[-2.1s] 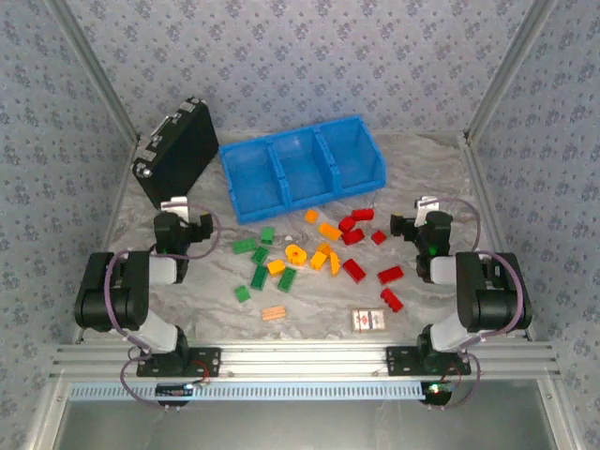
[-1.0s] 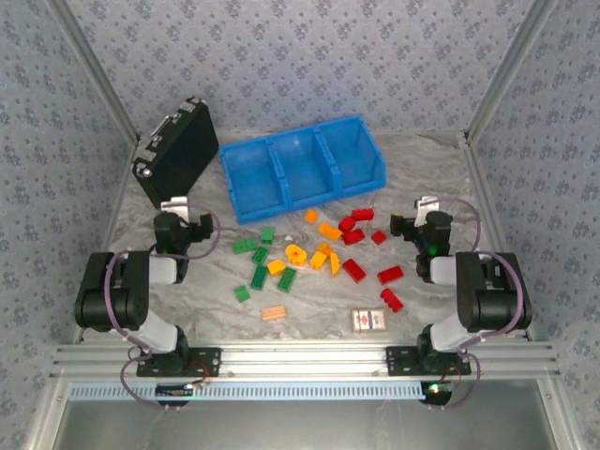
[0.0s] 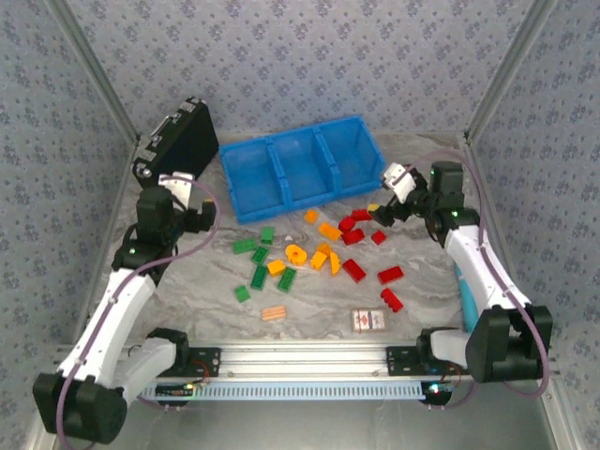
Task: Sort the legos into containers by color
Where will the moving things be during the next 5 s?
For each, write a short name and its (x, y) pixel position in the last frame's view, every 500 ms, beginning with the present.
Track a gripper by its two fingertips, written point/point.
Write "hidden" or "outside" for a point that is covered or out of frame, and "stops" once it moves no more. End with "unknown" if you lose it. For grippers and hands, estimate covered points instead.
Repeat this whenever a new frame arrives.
red rectangular brick: (362, 215) (362, 215) (362, 215) (362, 215) (362, 215) (363, 212) (365, 204) (362, 175) (357, 169) stops
robot's left gripper: (169, 195)/(207, 201) (172, 229)/(209, 239) (178, 243)/(213, 255) (182, 245)/(216, 258) stops
robot's right gripper: (371, 205)/(392, 177) (372, 242)/(384, 213) (370, 232)/(378, 203) (365, 228)/(371, 202) (364, 220)/(367, 203) (364, 217)/(366, 209) (369, 209)/(371, 202) (366, 173)/(368, 166) (358, 177)/(363, 162) (365, 186)/(375, 168) (379, 215)/(399, 202)

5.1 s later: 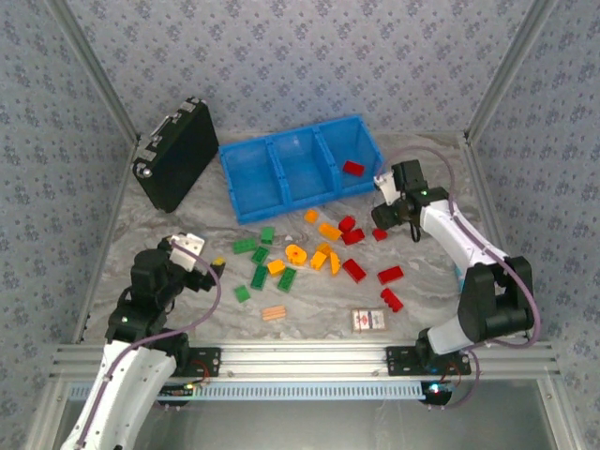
small red square brick: (380, 233) (380, 233) (380, 233) (380, 233) (380, 233) hidden hidden hidden hidden hidden (362, 180)
robot's left gripper: (186, 241)/(219, 258) (193, 222)/(226, 239) (186, 152)/(222, 175) (201, 136)/(234, 157) (210, 129)/(242, 145) (209, 129)/(241, 145) (212, 133)/(243, 150) (215, 140)/(245, 158) (218, 144)/(247, 165) (218, 151)/(247, 176) (222, 156)/(249, 183)
robot's right gripper: (381, 218)/(401, 208) (378, 229)/(399, 224) (375, 234)/(396, 228) (372, 232)/(391, 225) (373, 234)/(386, 228) (377, 235)/(385, 231) (370, 176)/(378, 172) (357, 176)/(369, 170) (358, 176)/(372, 170) (375, 218)/(394, 214) (386, 274)/(411, 289)

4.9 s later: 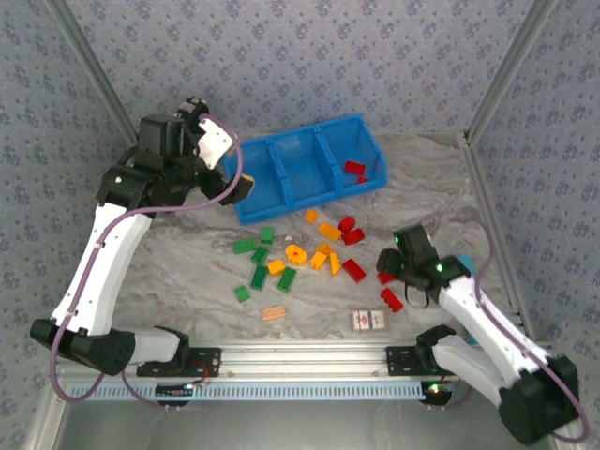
red rectangular brick: (390, 275) (390, 275) (389, 275) (388, 275) (386, 271) (380, 262) (380, 262) (380, 262) (379, 258) (374, 229) (360, 164)
robot's left gripper: (222, 153)/(250, 180) (216, 160)/(244, 188) (213, 159)/(242, 188) (215, 159)/(243, 188) (216, 159)/(244, 187) (215, 159)/(243, 187) stops
robot's right gripper: (385, 261)/(405, 268) (389, 272)/(413, 297) (385, 267)/(402, 290) (379, 263)/(397, 281) (383, 269)/(395, 279) (375, 237)/(387, 241) (373, 247)/(386, 248) (373, 258)/(390, 259) (374, 262)/(385, 263) (369, 230)/(379, 231) (356, 161)/(365, 161)

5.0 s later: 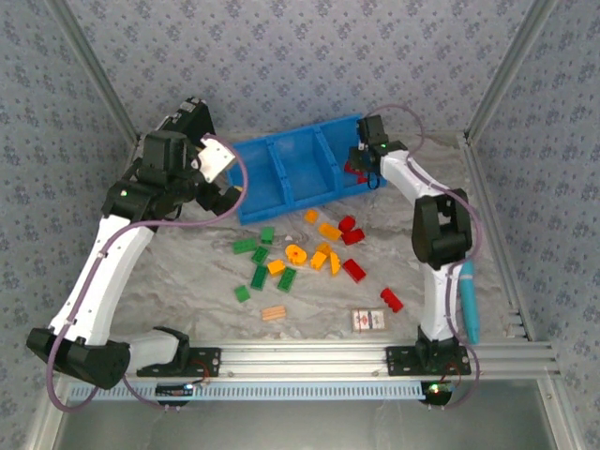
long red studded brick: (392, 300) (392, 300) (392, 300) (392, 300) hidden hidden hidden (392, 300) (390, 294) (382, 257) (360, 162)
robot's right gripper: (356, 160)/(364, 161) (345, 152)/(360, 152) (338, 139)/(369, 136) (350, 143)/(386, 133) (370, 246)/(398, 243) (378, 298)/(405, 302) (386, 302)/(411, 309) (386, 298)/(406, 304) (390, 298)/(399, 300) (379, 257)/(387, 258) (359, 147)/(366, 147)

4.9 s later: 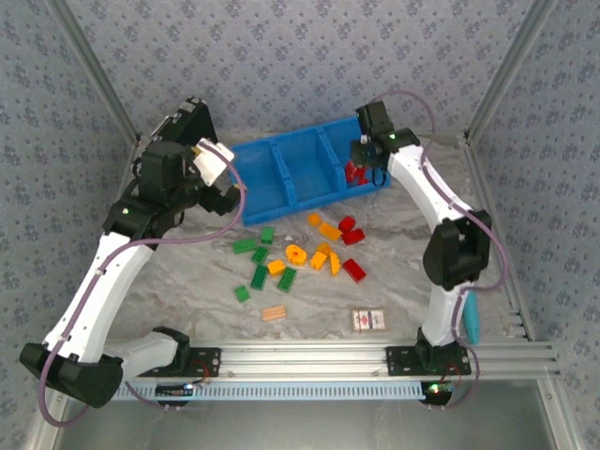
long red studded brick: (362, 164) (352, 153) (345, 169) stops
red rectangular brick: (354, 270) (354, 270) (354, 270) (354, 270) hidden (354, 270) (354, 271) (360, 242) (367, 194) (360, 183) (355, 175)
robot's left gripper: (208, 158)/(240, 185) (213, 159)/(244, 186) (216, 160)/(246, 186) (215, 159)/(245, 185) (216, 162)/(246, 188) (216, 163)/(246, 190) (215, 163)/(245, 190) (216, 164)/(245, 191) (216, 166)/(245, 193) (217, 168)/(245, 195) (224, 167)/(251, 193)
robot's right gripper: (361, 157)/(368, 157) (348, 148)/(357, 147) (352, 162)/(364, 161) (340, 239)/(358, 234) (339, 275)/(360, 268) (349, 278)/(372, 272) (348, 273)/(360, 269) (356, 260)/(364, 257) (360, 171)/(369, 169) (355, 152)/(365, 150) (351, 169)/(366, 167)

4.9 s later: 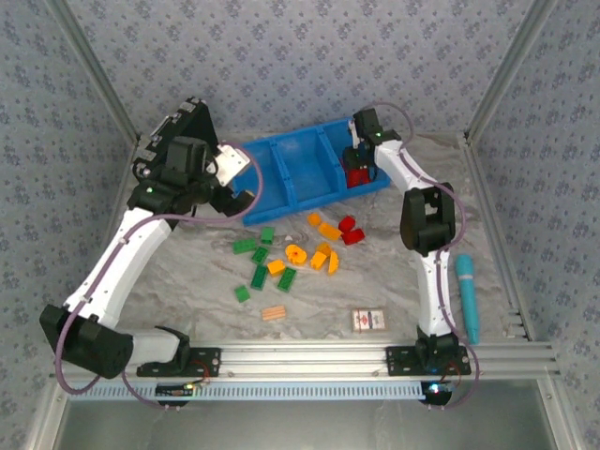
rounded red brick: (347, 224) (347, 224) (347, 224) (347, 224) (347, 224) (347, 224) (351, 226) (355, 216) (358, 174) stops
robot's right gripper: (350, 162)/(365, 160) (360, 180)/(379, 178) (350, 213)/(373, 209) (339, 225)/(362, 221) (335, 217)/(357, 214) (339, 221)/(357, 219) (342, 223)/(356, 221) (350, 217)/(363, 215) (353, 164)/(367, 163) (350, 158)/(363, 157) (349, 164)/(368, 163)

